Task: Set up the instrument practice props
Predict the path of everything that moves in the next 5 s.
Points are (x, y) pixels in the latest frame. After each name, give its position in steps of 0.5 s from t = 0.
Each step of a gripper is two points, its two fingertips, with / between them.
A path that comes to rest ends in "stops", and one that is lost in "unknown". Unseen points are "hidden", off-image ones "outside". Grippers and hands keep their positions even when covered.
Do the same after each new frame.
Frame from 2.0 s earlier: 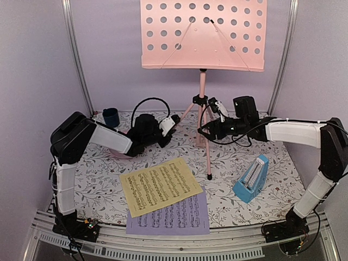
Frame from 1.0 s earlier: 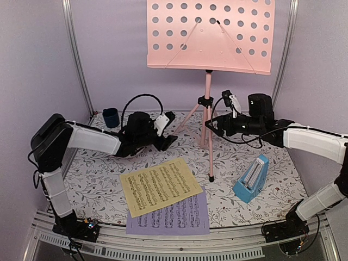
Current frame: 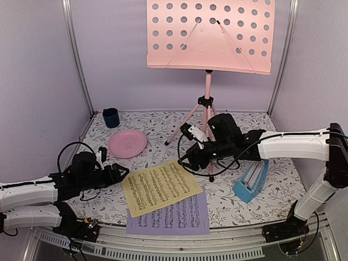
yellow sheet music: (160, 186) (160, 186) (160, 186) (159, 185) (157, 179) (150, 162) (151, 154) (167, 166) (179, 128) (217, 58) (226, 43)
robot's left gripper: (118, 175)/(128, 171) (120, 182)/(128, 176) (117, 189)/(124, 182) (126, 182)/(130, 177) (132, 160)/(132, 160) (136, 141)/(136, 141) (149, 139)/(149, 139) (156, 138)/(156, 138) (123, 107)/(135, 121) (140, 56)/(154, 63) (163, 17)/(178, 21)
robot's right gripper: (179, 162)/(187, 153) (173, 172)/(178, 166) (173, 181)/(178, 175) (170, 181)/(174, 177) (169, 180)/(174, 173) (171, 139)/(179, 117) (168, 146)/(170, 121) (168, 148)/(168, 148) (179, 121)/(179, 121) (238, 32)/(238, 32) (265, 9)/(266, 9)

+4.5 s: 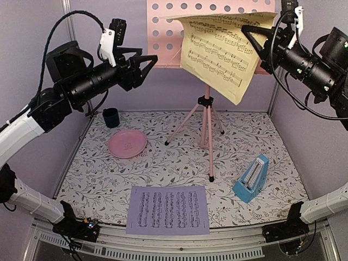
pink music stand: (209, 66) (209, 66) (209, 66) (207, 67) (205, 68) (204, 68) (203, 69) (204, 69) (203, 69) (206, 68) (206, 68)
yellow sheet music: (221, 51) (227, 42) (232, 33) (235, 29) (236, 28) (237, 30) (237, 30) (239, 30) (238, 28) (236, 25) (236, 20)
robot's left gripper: (142, 51)/(156, 58) (165, 18)/(180, 22) (178, 27)/(191, 32) (189, 33)/(191, 34) (182, 36)/(183, 36) (183, 37)/(184, 37) (179, 35)/(180, 35) (181, 36)/(182, 37) (185, 36)/(185, 36) (189, 35)/(189, 35) (187, 33)/(188, 33)
robot's right gripper: (243, 28)/(243, 28) (265, 9)/(265, 9) (258, 9)/(258, 9) (261, 9)/(261, 9) (266, 9)/(266, 9) (266, 10)/(266, 10) (265, 13)/(265, 13) (265, 13)/(265, 13) (260, 13)/(260, 12) (251, 5)/(251, 5) (269, 0)/(269, 0)

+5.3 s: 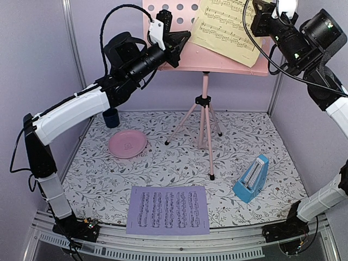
yellow sheet music: (228, 20) (205, 14) (190, 13) (183, 19) (177, 25) (178, 25) (180, 26) stops
robot's left gripper: (188, 34)/(189, 34) (190, 34)/(190, 35) (191, 35)/(191, 35) (191, 35)/(192, 36) (191, 35)/(191, 35) (191, 35)/(191, 35) (185, 32)/(194, 39) (174, 28)/(187, 37) (156, 34)/(170, 40) (145, 76)/(159, 81) (132, 145)/(143, 145)
robot's right gripper: (254, 1)/(254, 1) outside outside (204, 5)/(204, 5) (198, 10)/(198, 10) (197, 11)/(197, 11) (195, 13)/(197, 12) (192, 15)/(208, 6) (207, 3)/outside (229, 3)/outside (203, 111)/(215, 102)

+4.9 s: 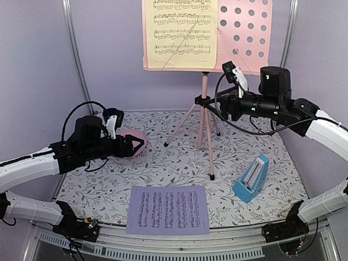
purple sheet music: (168, 210) (168, 210) (168, 210) (168, 210) (168, 210) (167, 210) (166, 209) (169, 201) (166, 188) (175, 183) (184, 161)
robot's left gripper: (132, 142)/(143, 142) (127, 176)/(137, 174) (124, 188)/(132, 185) (123, 193)/(131, 190) (129, 192)/(135, 188) (135, 190)/(138, 188) (136, 188)/(139, 187) (146, 174)/(146, 174) (152, 161)/(152, 161) (165, 156)/(165, 156) (144, 126)/(152, 141)
robot's right gripper: (205, 104)/(216, 96) (196, 167)/(204, 160) (192, 186)/(198, 180) (191, 193)/(197, 188) (191, 194)/(195, 190) (189, 194)/(194, 190) (189, 194)/(194, 190) (186, 185)/(193, 177) (182, 168)/(185, 150) (175, 175)/(175, 164) (183, 151)/(183, 151)

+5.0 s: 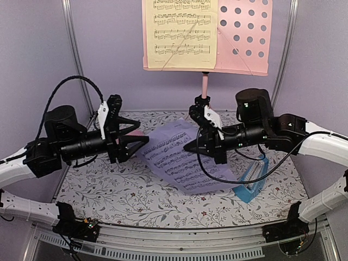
purple sheet music: (185, 159) (192, 119) (198, 114) (200, 102) (193, 84) (182, 63) (171, 42) (171, 33) (179, 29) (200, 24) (219, 26)
robot's left gripper: (141, 125)/(149, 139) (163, 138)/(167, 152) (159, 124)/(163, 141) (173, 121)/(173, 121) (161, 66)/(161, 66) (153, 48)/(153, 48) (153, 37)/(153, 37) (153, 30)/(153, 30) (156, 24)/(156, 24) (178, 14)/(178, 14) (199, 23)/(199, 23)
robot's right gripper: (185, 147)/(185, 147) (208, 108)/(208, 108) (220, 100)/(220, 100) (221, 96)/(221, 95) (241, 55)/(251, 50) (227, 34)/(238, 31) (220, 38)/(227, 35) (226, 36)/(227, 35) (229, 36)/(230, 36) (227, 34)/(227, 34) (225, 34)/(225, 34)

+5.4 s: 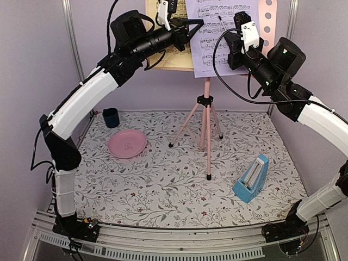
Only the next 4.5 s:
purple sheet music: (224, 32) (221, 33) (219, 32) (226, 28) (231, 26) (233, 26) stops
robot's left gripper: (201, 22)/(201, 22) (195, 26)/(200, 28) (195, 34)/(200, 36) (199, 26)/(199, 26) (205, 26)/(205, 26) (208, 26)/(208, 26) stops
robot's right gripper: (225, 34)/(225, 34) (223, 35)/(227, 33) (224, 34)/(232, 32) (254, 25)/(264, 24) (265, 29)/(276, 28) (268, 44)/(281, 43) (271, 53)/(285, 54) (269, 52)/(274, 53) (266, 46)/(273, 45) (263, 33)/(269, 33)

